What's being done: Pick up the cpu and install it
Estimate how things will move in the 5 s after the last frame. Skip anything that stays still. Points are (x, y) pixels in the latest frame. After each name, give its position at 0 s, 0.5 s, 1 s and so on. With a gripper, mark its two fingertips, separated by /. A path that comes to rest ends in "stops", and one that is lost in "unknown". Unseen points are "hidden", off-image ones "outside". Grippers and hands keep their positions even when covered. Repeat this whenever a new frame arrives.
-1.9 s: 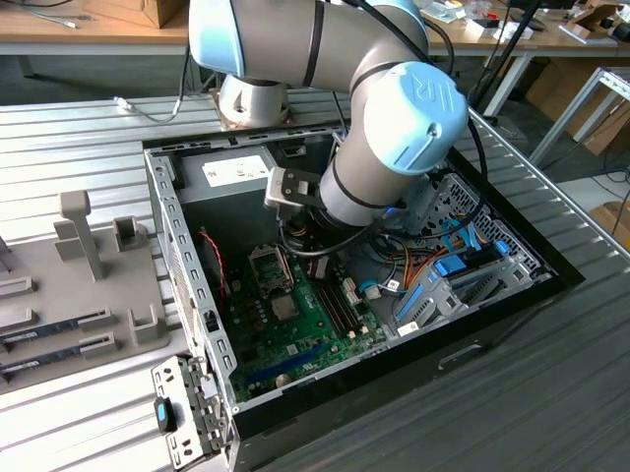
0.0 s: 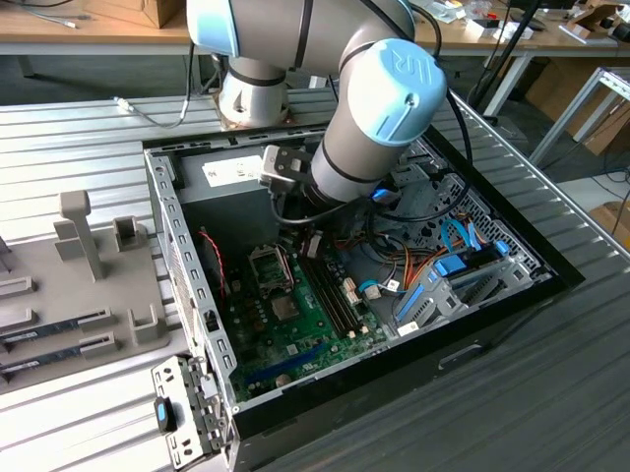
gripper: (300, 242)/(300, 243) (301, 239)/(301, 239) (301, 239)/(301, 239) (302, 239)/(302, 239) (296, 237)/(296, 237) (294, 234)/(294, 235) (291, 236)/(291, 236) (290, 238)/(290, 238) (289, 240)/(289, 240) stops

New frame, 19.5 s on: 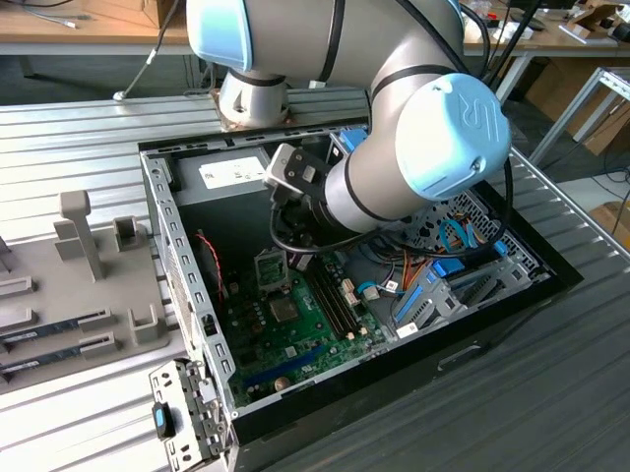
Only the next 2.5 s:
gripper: (290, 242)/(290, 242) (291, 242)/(291, 242) (293, 245)/(293, 246) (295, 249)/(295, 249) (296, 252)/(296, 252) (298, 255)/(298, 256)

